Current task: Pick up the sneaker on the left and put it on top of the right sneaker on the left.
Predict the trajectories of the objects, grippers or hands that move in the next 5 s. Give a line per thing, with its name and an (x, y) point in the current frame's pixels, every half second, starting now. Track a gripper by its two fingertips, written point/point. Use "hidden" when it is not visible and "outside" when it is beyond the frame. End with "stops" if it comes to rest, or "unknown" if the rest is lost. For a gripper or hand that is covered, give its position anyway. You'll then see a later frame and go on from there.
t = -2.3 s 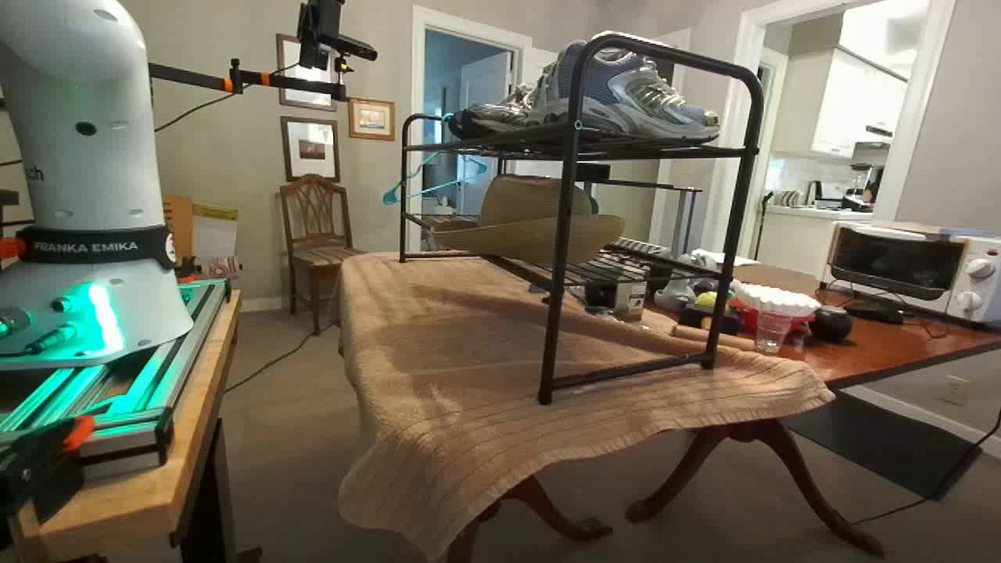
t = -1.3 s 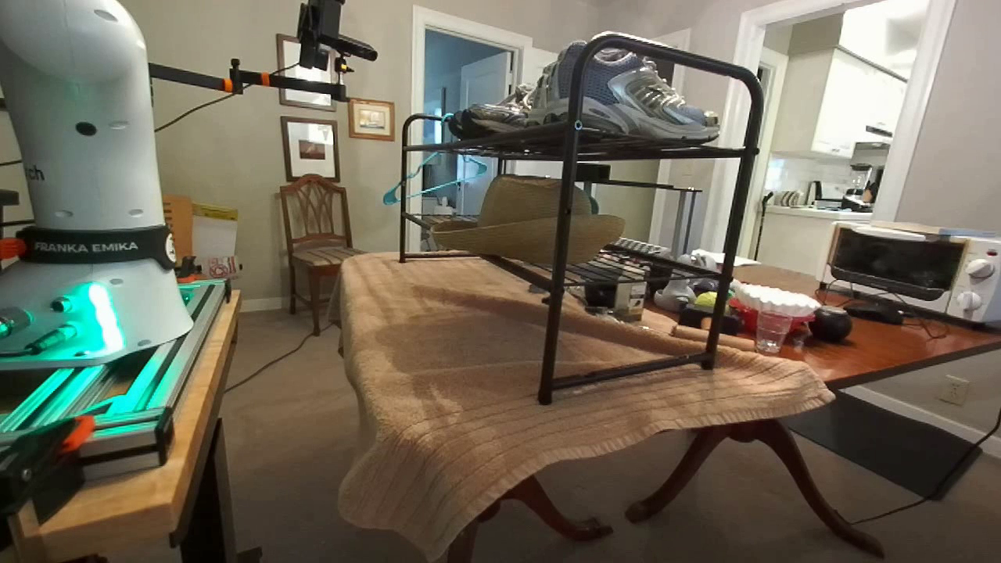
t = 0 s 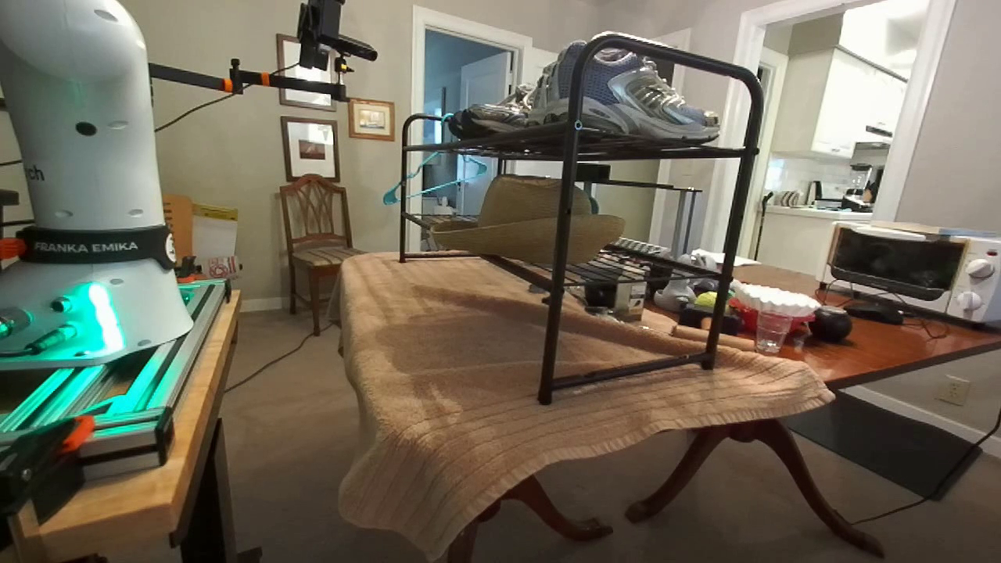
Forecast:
gripper: (318, 69)/(304, 68) (318, 69)/(304, 68) (318, 69)/(304, 68) (318, 69)/(304, 68) (318, 69)/(304, 68) (318, 69)/(304, 68) (358, 60)/(343, 61) (420, 59)/(401, 63) (461, 59)/(441, 68) (464, 59)/(443, 68) (482, 52)/(462, 60)

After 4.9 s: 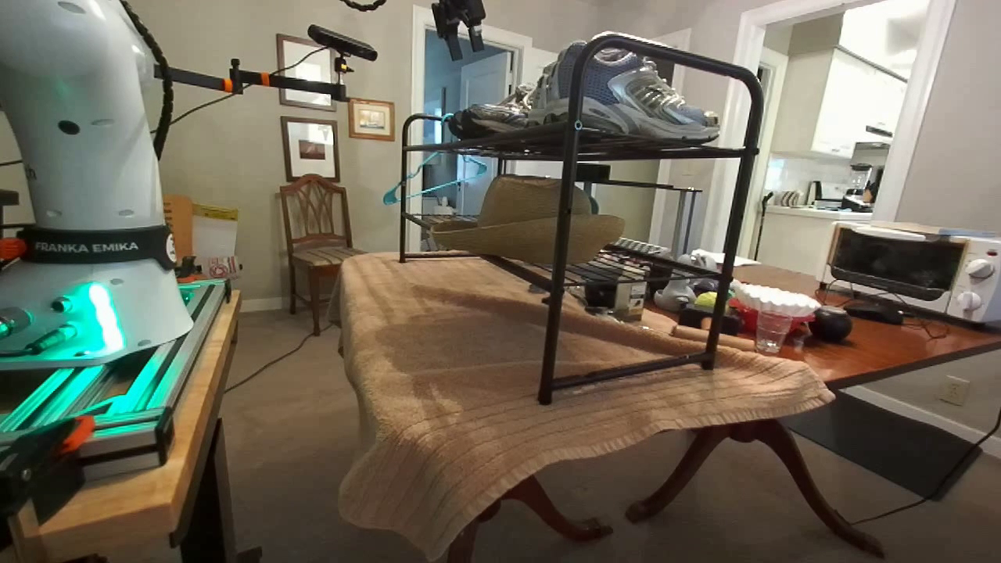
blue and silver sneaker: (507, 109) (507, 109) (507, 109) (507, 109) (507, 109) (507, 109) (507, 109) (506, 109) (505, 107) (505, 99) (508, 76)
gripper: (477, 52)/(457, 60) (499, 65)/(478, 70) (521, 76)/(498, 82) (534, 83)/(514, 90) (541, 84)/(523, 93) (550, 96)/(532, 105) (548, 110)/(529, 119) (542, 122)/(529, 128) (535, 128)/(532, 129) (532, 122)/(530, 123) (527, 88)/(525, 89)

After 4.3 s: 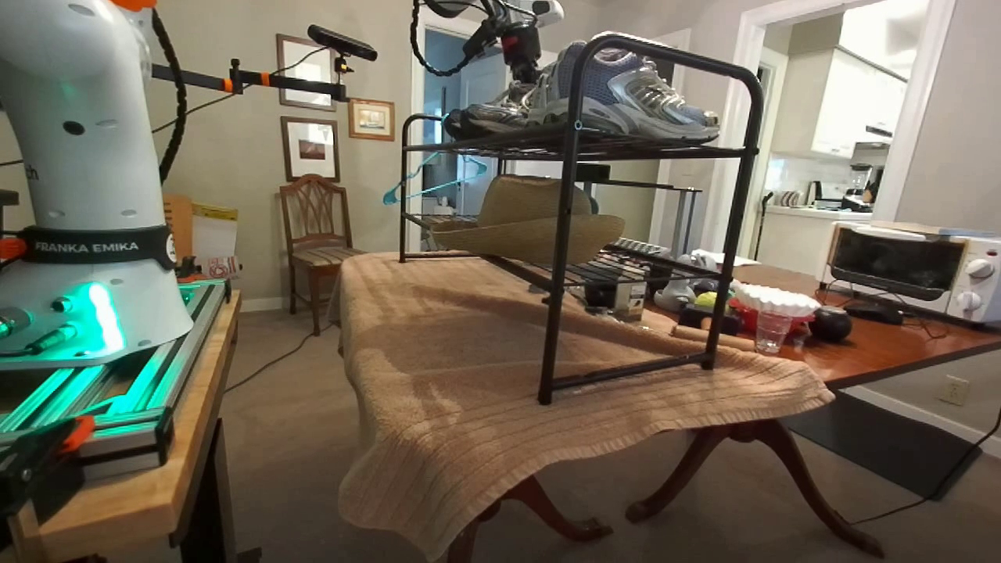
blue and silver sneaker: (504, 106) (507, 83) (511, 61) (519, 44) (530, 44) (532, 49) (530, 55) (529, 59) stops
gripper: (533, 126)/(531, 127) (528, 102)/(526, 103) (526, 65)/(524, 66) (539, 50)/(537, 52) (552, 48)/(550, 50) (554, 58)/(551, 59) (549, 61)/(546, 61) (549, 66)/(546, 66) stops

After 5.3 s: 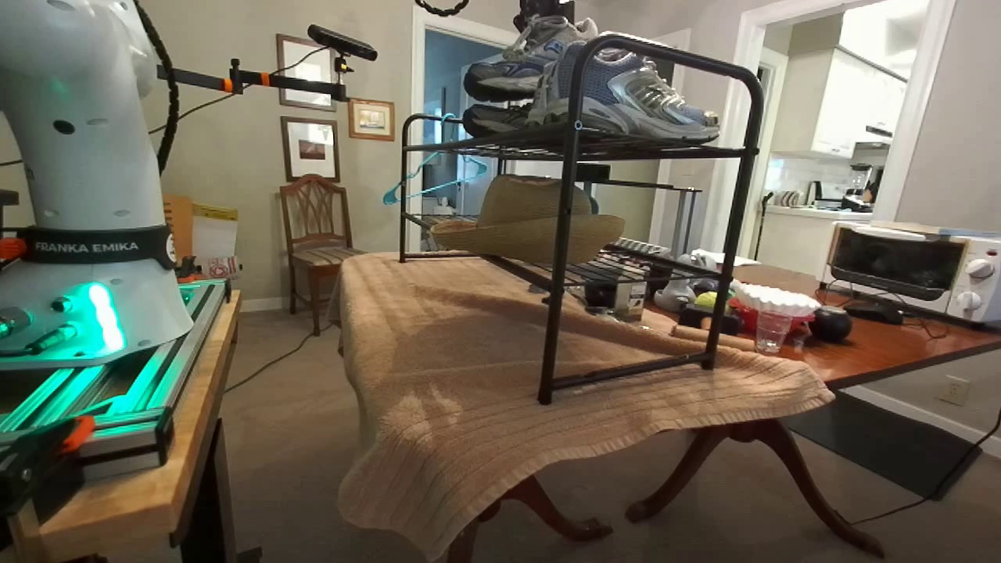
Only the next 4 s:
gripper: (553, 69)/(550, 70) (559, 69)/(544, 72) (567, 60)/(535, 66) (566, 58)/(533, 63) (566, 51)/(534, 57) (562, 40)/(532, 45) (557, 17)/(529, 24) outside outside

